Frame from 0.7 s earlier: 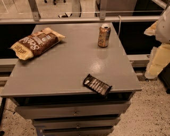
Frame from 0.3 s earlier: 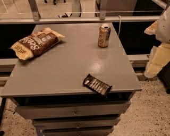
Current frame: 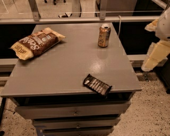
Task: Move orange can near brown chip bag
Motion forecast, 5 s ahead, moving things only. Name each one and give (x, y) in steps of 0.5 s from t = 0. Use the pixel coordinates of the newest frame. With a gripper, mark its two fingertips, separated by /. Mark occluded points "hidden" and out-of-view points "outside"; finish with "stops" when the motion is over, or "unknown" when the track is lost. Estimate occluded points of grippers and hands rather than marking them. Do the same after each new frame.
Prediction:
orange can: (104, 36) (104, 36) (104, 36) (104, 36) (104, 36) (104, 36) (104, 35) (103, 33) (103, 31) (99, 32) (86, 32)
robot gripper: (144, 69)/(146, 28) (136, 53)/(144, 18) (127, 41)/(140, 11) (117, 38)/(130, 16) (110, 37)/(120, 21) (103, 39)/(111, 24) (101, 37)/(105, 26) (100, 32)/(103, 24) (99, 31)/(102, 23) (95, 31)/(98, 23) (83, 31)/(86, 23)

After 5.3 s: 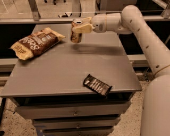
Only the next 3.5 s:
orange can: (77, 31) (72, 32) (68, 34) (67, 35) stops
robot gripper: (73, 30)/(76, 22) (69, 31)/(71, 24) (64, 33)/(66, 25) (63, 34)/(65, 26) (61, 34)/(64, 26) (65, 35)/(69, 24) (68, 37)/(73, 23) (70, 37)/(76, 21)

